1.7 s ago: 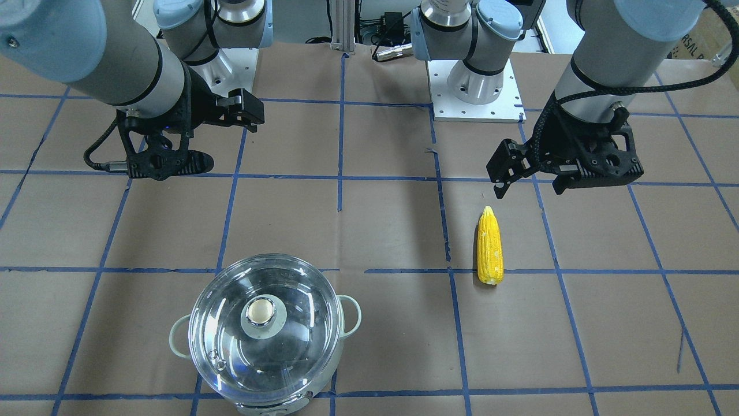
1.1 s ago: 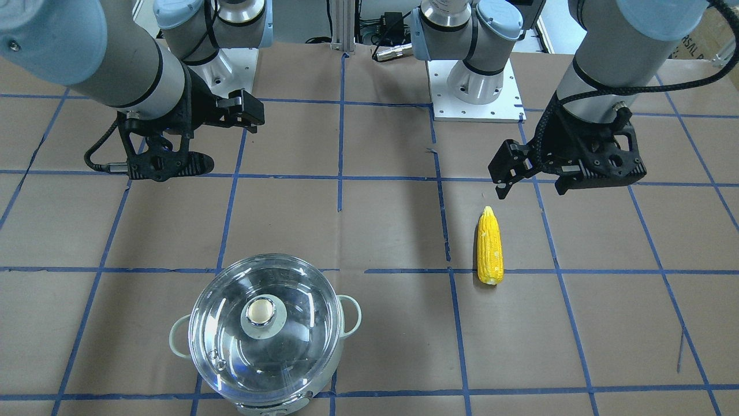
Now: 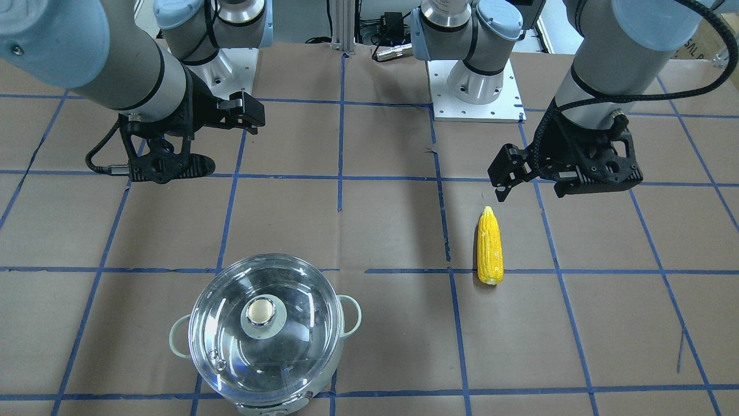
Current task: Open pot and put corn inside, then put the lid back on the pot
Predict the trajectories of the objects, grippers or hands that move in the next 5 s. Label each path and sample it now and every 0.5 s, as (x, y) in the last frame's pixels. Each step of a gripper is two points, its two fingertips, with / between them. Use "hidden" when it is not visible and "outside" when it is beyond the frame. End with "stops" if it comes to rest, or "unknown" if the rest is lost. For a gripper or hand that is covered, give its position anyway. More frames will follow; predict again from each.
robot's left gripper: (556, 195)/(502, 199) (555, 196)/(501, 200) (554, 195)/(501, 198) (554, 195)/(501, 199) (554, 197)/(501, 201) (554, 197)/(501, 201) (554, 199)/(502, 202) (541, 223)/(492, 223) (538, 237)/(492, 234) (528, 252)/(484, 248) (517, 262)/(476, 258)
robot's right gripper: (253, 130)/(195, 134) (226, 170)/(161, 173) (219, 209)/(150, 212) (241, 254)/(176, 259) (263, 284)/(206, 291) (270, 315)/(212, 323) (279, 318)/(224, 327) (284, 310)/(232, 319) (284, 308)/(234, 317) (276, 312)/(245, 317) (272, 316)/(241, 321)

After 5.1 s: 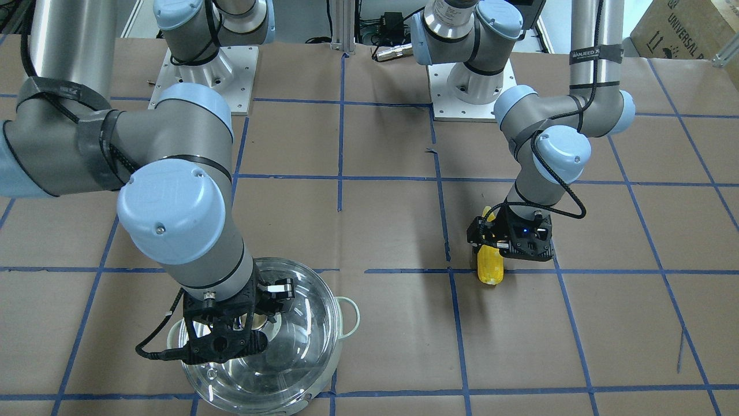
glass pot lid: (261, 334) (207, 293) (153, 251) (105, 215) (100, 206) (94, 197) (82, 194) (66, 195) (51, 196) stops
yellow corn cob: (490, 247) (490, 247) (490, 247) (491, 246) (491, 234) (492, 222) (458, 233) (399, 261) (340, 289) (307, 306) (285, 320)
robot's left gripper: (515, 261)/(475, 257) (512, 258)/(472, 254) (509, 258)/(470, 254) (505, 260)/(476, 258) (510, 258)/(499, 258) (516, 235)/(504, 237) (474, 224)/(461, 227) (427, 249)/(414, 251) (347, 298)/(332, 300) (302, 317)/(287, 319) (302, 321)/(282, 324)
robot's right gripper: (269, 318)/(237, 323) (236, 312)/(200, 317) (155, 265)/(116, 269) (114, 188)/(74, 191) (103, 168)/(61, 170) (101, 164)/(59, 166) (101, 166)/(58, 168) (74, 170)/(33, 170) (47, 170)/(6, 169) stops

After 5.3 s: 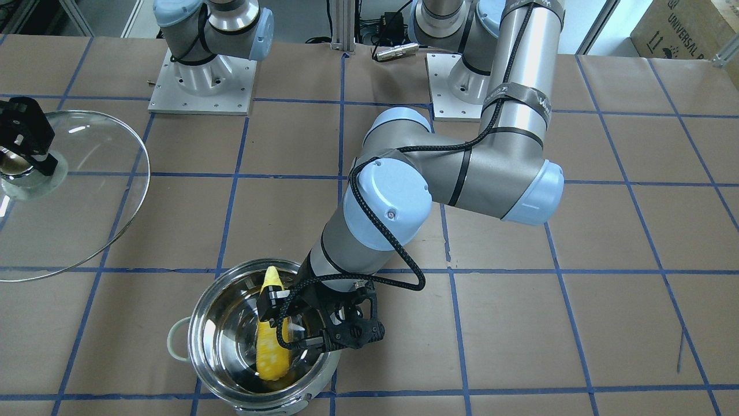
glass pot lid: (47, 196) (61, 201) (94, 217) (175, 262) (236, 296) (245, 304) (251, 313) (258, 322) (261, 327) stops
yellow corn cob: (273, 327) (266, 334) (261, 340) stops
robot's left gripper: (317, 319)/(270, 326) (370, 325)/(313, 329) (485, 283)/(427, 283) (541, 216)/(481, 216) (537, 185)/(484, 187) (548, 181)/(496, 185) (553, 192)/(501, 196) (551, 197)/(500, 202) (549, 204)/(498, 210) stops
robot's right gripper: (48, 169)/(8, 168) (60, 171)/(18, 170) (133, 215)/(94, 218) (207, 258)/(173, 264) (246, 282)/(214, 289) (258, 292)/(227, 299) (267, 300)/(236, 307) (268, 308)/(238, 316) (269, 311)/(239, 319) (271, 310)/(240, 318) (265, 306)/(203, 321)

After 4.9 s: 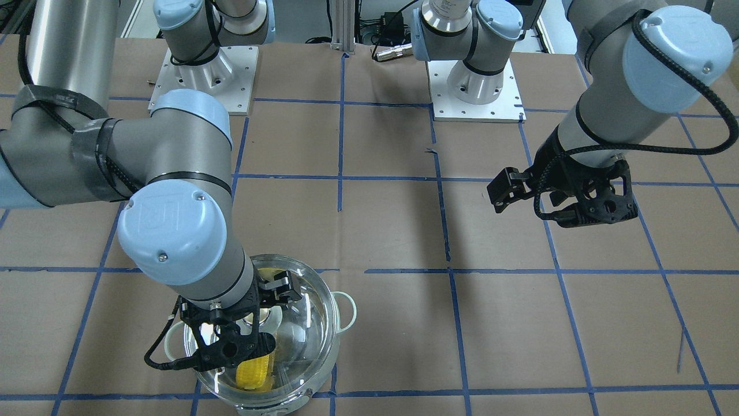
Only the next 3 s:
robot's right gripper: (276, 306)/(217, 321) (225, 295)/(155, 308) (179, 245)/(103, 256) (192, 182)/(122, 191) (198, 173)/(130, 181) stops

